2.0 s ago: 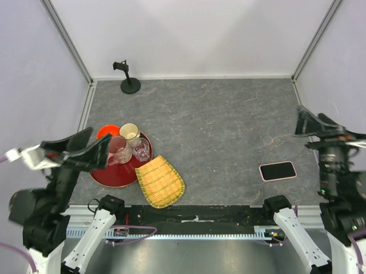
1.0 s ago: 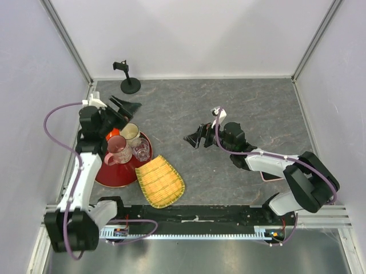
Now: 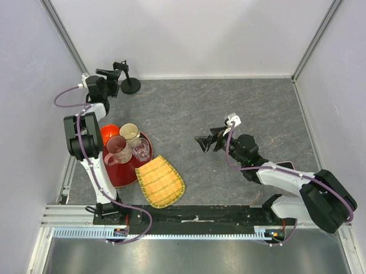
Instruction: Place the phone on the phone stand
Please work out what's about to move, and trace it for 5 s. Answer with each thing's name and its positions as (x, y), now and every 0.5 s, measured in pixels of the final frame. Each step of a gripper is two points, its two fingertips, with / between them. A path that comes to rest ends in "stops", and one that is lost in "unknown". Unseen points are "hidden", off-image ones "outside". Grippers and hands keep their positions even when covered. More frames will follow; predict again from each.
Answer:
black phone stand: (128, 79) (128, 79) (128, 79) (137, 87) (167, 113) (175, 127) stops
robot's left gripper: (119, 84)/(120, 72) (116, 71)/(116, 60) (120, 65)/(120, 59) (128, 71)/(127, 66) (160, 99)/(161, 93) (171, 115)/(171, 105) (157, 132)/(157, 121) (143, 142)/(150, 135) (154, 129)/(168, 125) (168, 130)/(179, 126) (169, 140)/(179, 138)
robot's right gripper: (195, 137)/(209, 129) (195, 139)/(209, 131) (194, 140)/(208, 132) (196, 139)/(210, 131) (199, 135)/(214, 129) (199, 136)/(215, 130) (188, 137)/(203, 130) (179, 125)/(190, 122) (189, 121)/(194, 119) (194, 123)/(212, 119) (250, 116)/(267, 125)

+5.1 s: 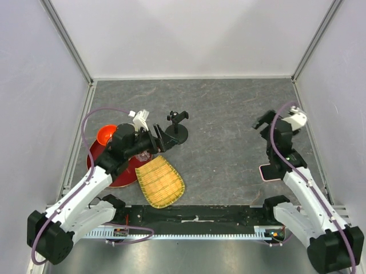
phone in pink case: (278, 171) (278, 171) (272, 166) (239, 161) (238, 160) (239, 159) (241, 156) (235, 151) (232, 150) (231, 150) (229, 148)
robot's left gripper: (168, 143)/(179, 141) (170, 154)/(177, 155) (167, 159)/(173, 161) (166, 162)/(172, 163) (168, 161)/(174, 161) (170, 160)/(176, 159) (169, 161)/(176, 160) stops
robot's right gripper: (260, 118)/(277, 130) (297, 162)/(301, 181) (276, 151)/(282, 167) (229, 145)/(245, 151) (236, 158)/(252, 165) (220, 171)/(236, 177) (239, 153)/(253, 164) (230, 137)/(244, 147) (224, 144)/(241, 152) (223, 151)/(239, 158) (223, 152)/(236, 156)

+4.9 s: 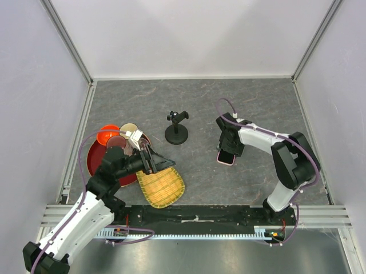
phone in pink case: (228, 149) (235, 143) (216, 144) (217, 146) (213, 147) (203, 160) (192, 177) (192, 180) (189, 182) (193, 176) (214, 149)
robot's left gripper: (168, 163)/(174, 162) (169, 163)/(175, 162) (181, 154)/(188, 154) (206, 137)/(216, 140) (218, 138)/(218, 138) (187, 148)/(187, 148) (191, 170)/(191, 170) (192, 173)/(192, 173) (191, 174)/(191, 174) (190, 169)/(191, 176) (166, 132)/(180, 137)
robot's right gripper: (223, 152)/(235, 156) (228, 147)/(242, 148) (211, 151)/(221, 145) (211, 153)/(221, 147) (214, 153)/(225, 148) (205, 173)/(212, 162) (203, 176)/(199, 159) (195, 175)/(194, 168) (193, 182)/(193, 179) (192, 179)/(192, 178) (218, 150)/(220, 149)

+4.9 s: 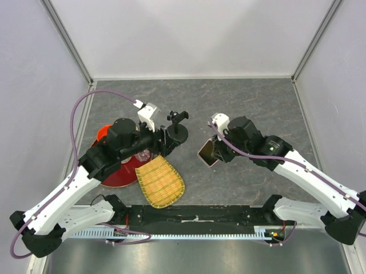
black phone stand: (177, 128) (177, 128) (177, 128) (185, 139) (186, 143) stops
phone in pink case: (213, 151) (220, 144) (220, 143) (212, 141) (207, 141) (203, 138) (198, 136) (192, 135) (181, 132) (177, 134) (180, 136)
robot's left gripper: (168, 135)/(180, 142) (168, 124)/(179, 125) (174, 118)/(174, 118) (181, 129)/(181, 129) (174, 126)/(184, 138) (176, 130)/(183, 136) (175, 131)/(177, 133) (169, 129)/(174, 133) (154, 127)/(162, 131) (150, 129)/(160, 132) (161, 128)/(168, 132)
robot's right gripper: (212, 154)/(213, 153) (223, 146)/(225, 145) (222, 145)/(224, 144) (214, 144)/(216, 142) (210, 144)/(212, 142) (208, 137)/(210, 136) (206, 135)/(208, 134) (195, 136)/(196, 134) (183, 133)/(183, 131) (179, 134)/(179, 132) (181, 136)/(181, 134)

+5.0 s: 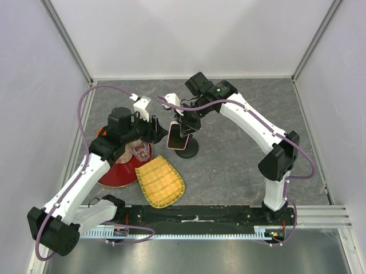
black phone stand: (186, 143) (186, 143) (186, 143) (186, 143) (186, 143) (186, 143) (186, 143) (186, 145) (188, 149) (189, 152) (189, 153)
phone in pink case: (179, 135) (201, 143) (208, 139) (208, 142) (207, 144) (205, 146) (202, 147) (196, 148) (183, 152) (176, 148) (176, 147)
robot's left gripper: (159, 128)/(167, 132) (172, 132)/(178, 136) (172, 131)/(176, 135) (172, 132)/(177, 135) (175, 131)/(178, 134) (174, 129)/(178, 131) (174, 129)/(177, 131) (176, 130)/(176, 130) (178, 136)/(179, 136) stops
robot's right gripper: (181, 135)/(180, 134) (203, 145)/(204, 144) (211, 141)/(212, 140) (211, 144)/(212, 142) (211, 146)/(212, 145) (209, 148)/(210, 146) (208, 148)/(209, 146) (204, 147)/(205, 145) (185, 149)/(185, 147) (180, 147)/(179, 145) (181, 145)/(180, 143)

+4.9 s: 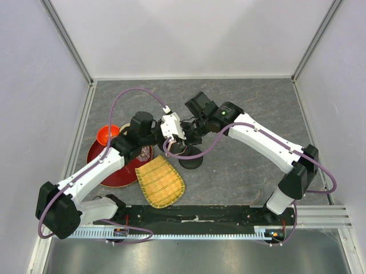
black phone stand: (189, 154) (186, 152) (183, 150) (181, 150) (180, 152) (178, 154) (180, 149) (187, 144) stops
phone in pink case: (176, 147) (176, 147) (178, 146) (179, 144) (176, 143) (173, 143) (175, 139) (186, 136) stops
robot's left gripper: (179, 139)/(179, 140) (175, 138)/(176, 139) (171, 137)/(171, 137) (169, 136)/(169, 136) (167, 136)/(167, 137) (163, 139)/(163, 139) (152, 140)/(160, 142) (148, 141)/(158, 143) (162, 146)/(172, 149) (162, 142)/(171, 144) (156, 140)/(164, 142)
robot's right gripper: (181, 145)/(180, 143) (181, 147)/(181, 145) (184, 145)/(185, 143) (184, 143)/(185, 141) (181, 141)/(183, 139) (178, 141)/(180, 140) (180, 139)/(182, 137) (189, 138)/(197, 133) (196, 137)/(209, 128) (185, 136)/(204, 132) (177, 131)/(199, 131)

